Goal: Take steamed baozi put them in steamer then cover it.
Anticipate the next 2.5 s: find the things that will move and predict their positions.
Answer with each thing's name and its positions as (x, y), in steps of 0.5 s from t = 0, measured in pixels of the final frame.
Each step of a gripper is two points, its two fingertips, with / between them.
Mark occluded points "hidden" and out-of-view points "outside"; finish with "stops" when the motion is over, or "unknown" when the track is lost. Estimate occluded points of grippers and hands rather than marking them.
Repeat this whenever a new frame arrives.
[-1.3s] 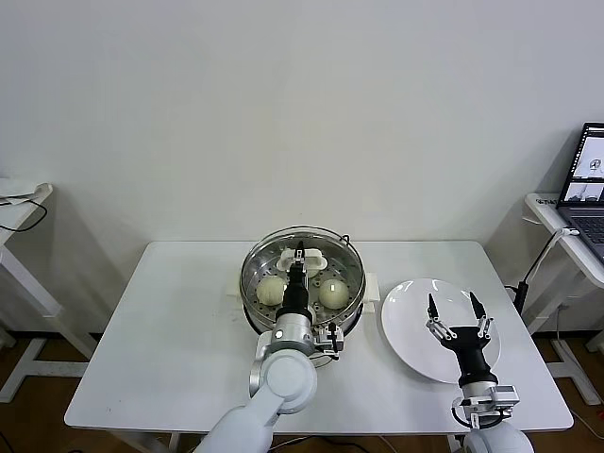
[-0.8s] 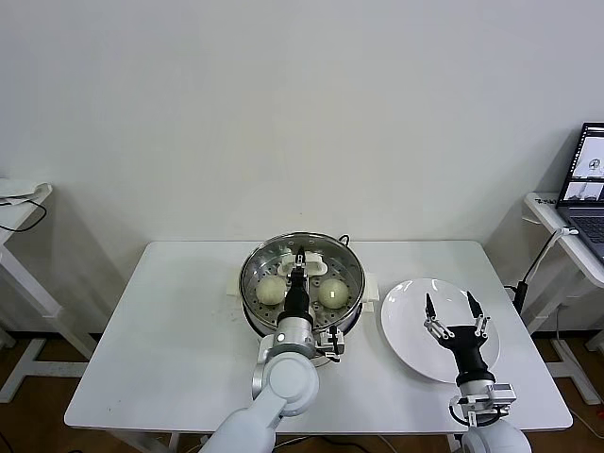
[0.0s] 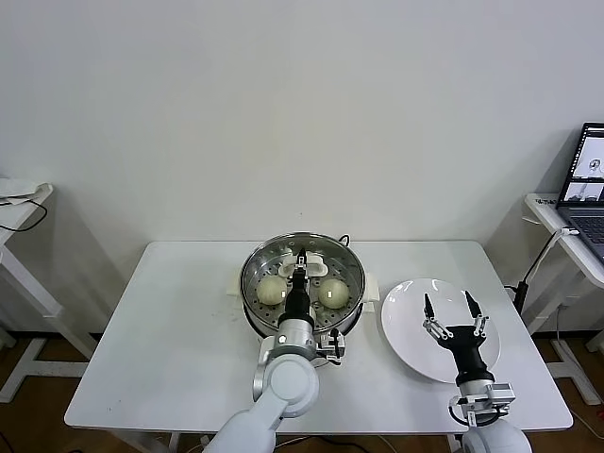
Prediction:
robot's left gripper: (303, 247)/(304, 251) (303, 244)/(304, 258) (288, 245)/(294, 271) (219, 244)/(254, 267) (175, 271)/(221, 285) (162, 282)/(209, 293)
robot's right gripper: (471, 293)/(431, 295) (471, 292)/(431, 294) (470, 290)/(430, 292) (470, 284)/(430, 287) (465, 278)/(425, 281) (464, 278)/(423, 281)

